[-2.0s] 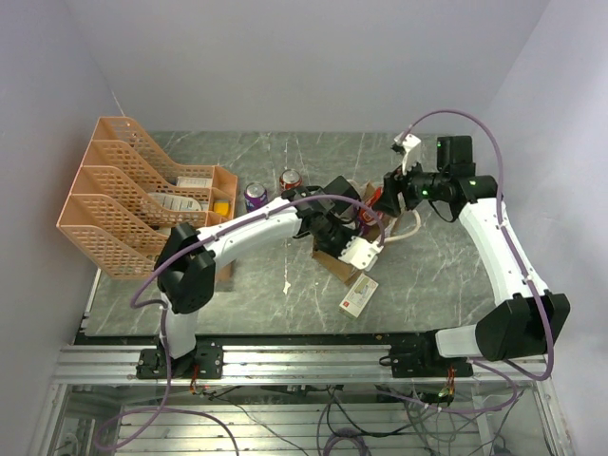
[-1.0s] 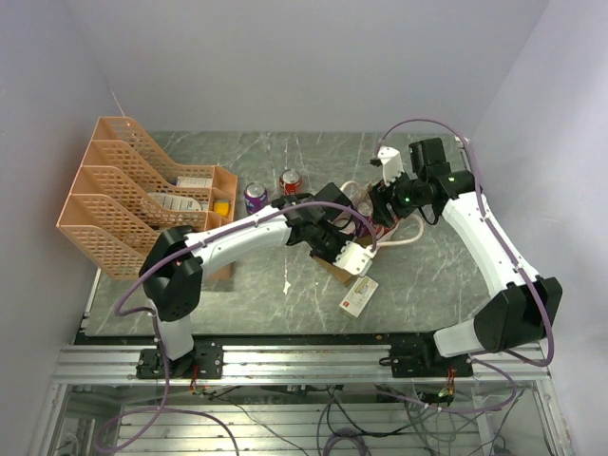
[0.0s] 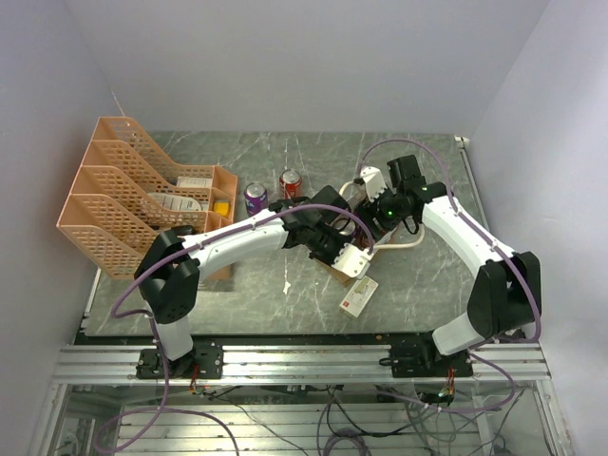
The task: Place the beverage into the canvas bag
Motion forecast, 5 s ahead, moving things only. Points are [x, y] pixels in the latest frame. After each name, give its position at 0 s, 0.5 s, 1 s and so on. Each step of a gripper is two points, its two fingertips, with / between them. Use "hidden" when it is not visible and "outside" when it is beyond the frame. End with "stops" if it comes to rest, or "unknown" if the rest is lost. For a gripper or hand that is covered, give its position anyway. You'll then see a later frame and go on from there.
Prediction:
robot's left gripper: [343, 260]/[342, 261] [343, 260]/[343, 261] [344, 261]/[343, 262] [343, 261]/[342, 262] [345, 250]/[341, 256] [316, 211]/[312, 234] [268, 178]/[275, 210] [264, 185]/[270, 219] [265, 189]/[271, 221] [266, 191]/[271, 224] [268, 194]/[272, 225]
robot's right gripper: [366, 234]/[380, 220] [364, 238]/[378, 225] [362, 239]/[377, 224] [360, 237]/[380, 216] [362, 202]/[383, 177] [350, 173]/[371, 142] [299, 164]/[321, 139] [286, 183]/[306, 163] [281, 191]/[299, 174] stops

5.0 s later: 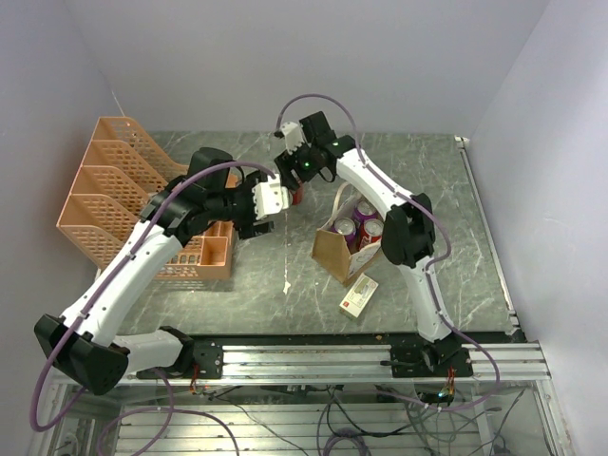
red soda can 2: [294, 188] [305, 148] [337, 163] [375, 188] [381, 205] [379, 211] [362, 220] [357, 229] [356, 236] [355, 240] [354, 243]
robot's left gripper: [268, 195]/[272, 226] [276, 202]/[279, 230] [300, 212]/[297, 239] [328, 237]/[317, 261] [344, 226]/[333, 249] [340, 241]/[336, 247] [332, 251]/[332, 251] stops
robot's right gripper: [284, 187]/[298, 174] [298, 145]/[314, 127] [333, 165]/[350, 142] [373, 193]/[391, 173] [378, 206]/[395, 192] [373, 214]/[388, 201] [362, 219]/[373, 206] [354, 231]/[363, 218] [356, 245]/[363, 230] [350, 254]/[360, 236] [351, 256]/[361, 239]

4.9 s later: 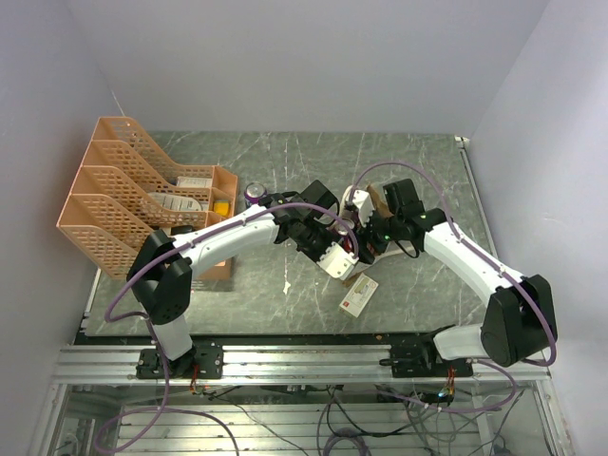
robot's left gripper: [330, 255]/[330, 255] [331, 255]/[331, 255] [331, 255]/[331, 255] [330, 255]/[330, 255] [329, 256]/[329, 256] [327, 256]/[325, 258] [323, 244]/[317, 257] [272, 193]/[276, 220] [240, 169]/[261, 191] [247, 185]/[265, 202] [252, 189]/[267, 203]
robot's right gripper: [351, 256]/[361, 238] [351, 258]/[361, 240] [351, 259]/[360, 240] [350, 259]/[360, 238] [351, 246]/[362, 225] [356, 236]/[370, 216] [364, 232]/[379, 211] [392, 212]/[413, 194] [406, 211]/[431, 194] stops

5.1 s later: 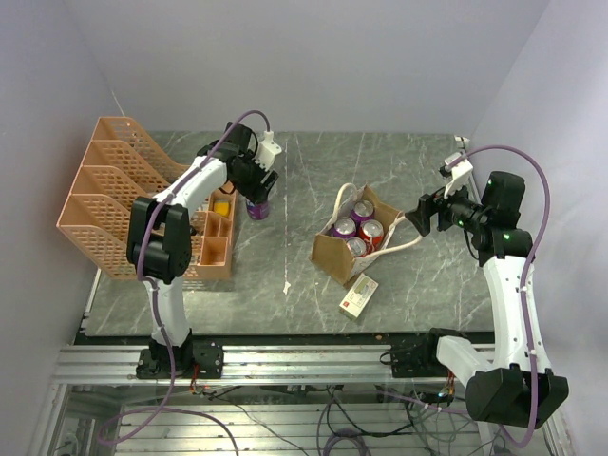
purple soda can: [257, 202] [258, 202] [289, 186] [330, 194] [344, 207] [353, 222] [349, 225] [345, 226] [341, 227] stops
robot's left gripper: [252, 189]/[267, 202] [255, 187]/[268, 202] [283, 169]/[292, 194] [323, 174]/[328, 204] [359, 198]/[363, 225] [360, 203]/[365, 229] [354, 210]/[359, 234] [345, 212]/[351, 237] [335, 215]/[341, 239] stops

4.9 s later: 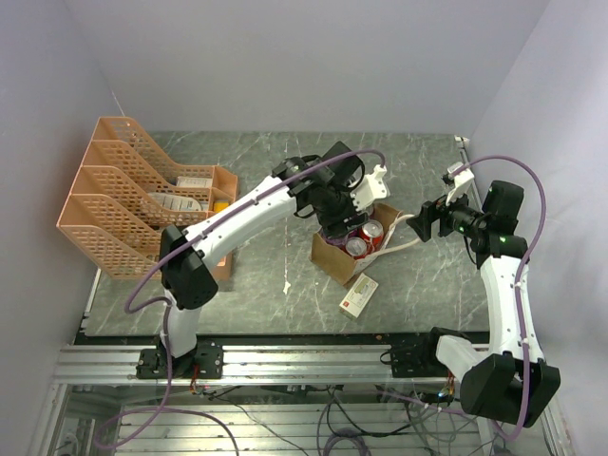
robot's left gripper: [336, 215]/[344, 238] [342, 214]/[349, 236] [337, 211]/[343, 235] [333, 218]/[339, 241] [332, 217]/[339, 240] [339, 215]/[347, 237] [333, 225]/[340, 247] [333, 227]/[340, 249] stops

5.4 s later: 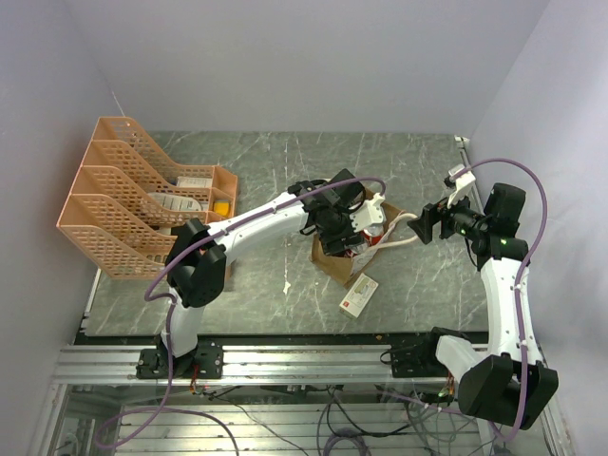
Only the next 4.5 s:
robot's left gripper: [331, 229]/[337, 252] [331, 225]/[337, 251] [332, 217]/[338, 241] [333, 220]/[336, 235] [333, 225]/[335, 242] [334, 220]/[337, 239] [328, 201]/[334, 224] [257, 165]/[280, 191] [179, 164]/[215, 175] [172, 170]/[210, 178]
robot's right gripper: [409, 221]/[433, 206] [409, 221]/[433, 206] [409, 221]/[433, 206] [409, 221]/[433, 206] [409, 221]/[433, 206] [409, 221]/[434, 205] [410, 212]/[433, 196] [408, 189]/[437, 175] [427, 184]/[464, 178] [435, 182]/[475, 178]

